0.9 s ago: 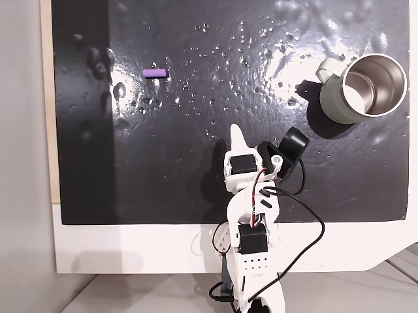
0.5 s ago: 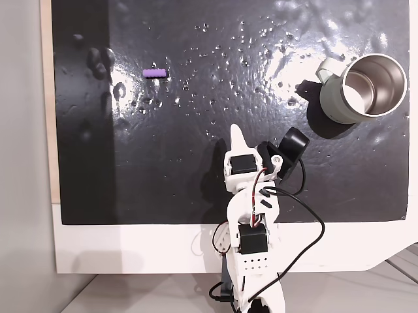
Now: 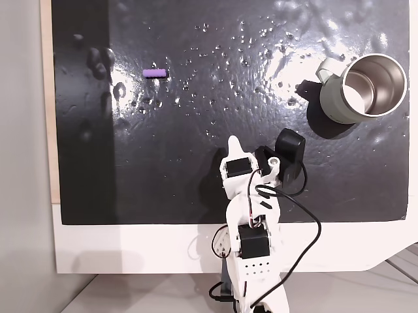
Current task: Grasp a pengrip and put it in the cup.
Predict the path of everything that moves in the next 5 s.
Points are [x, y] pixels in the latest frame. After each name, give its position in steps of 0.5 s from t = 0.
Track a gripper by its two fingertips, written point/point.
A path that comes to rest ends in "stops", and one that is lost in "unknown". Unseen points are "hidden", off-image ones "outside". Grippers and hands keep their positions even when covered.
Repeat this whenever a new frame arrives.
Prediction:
purple pen grip: [155, 73] [155, 73] [155, 73] hidden hidden hidden hidden hidden hidden [318, 90] [366, 90]
gripper: [238, 138]/[238, 138] [211, 116]/[211, 116] [197, 83]/[196, 57] [169, 66]/[166, 43] [161, 77]/[157, 57] [163, 77]/[159, 60] [161, 75]/[161, 74] [152, 56]/[151, 54] [184, 54]/[183, 52] [301, 86]/[301, 84] [384, 101]/[384, 100]

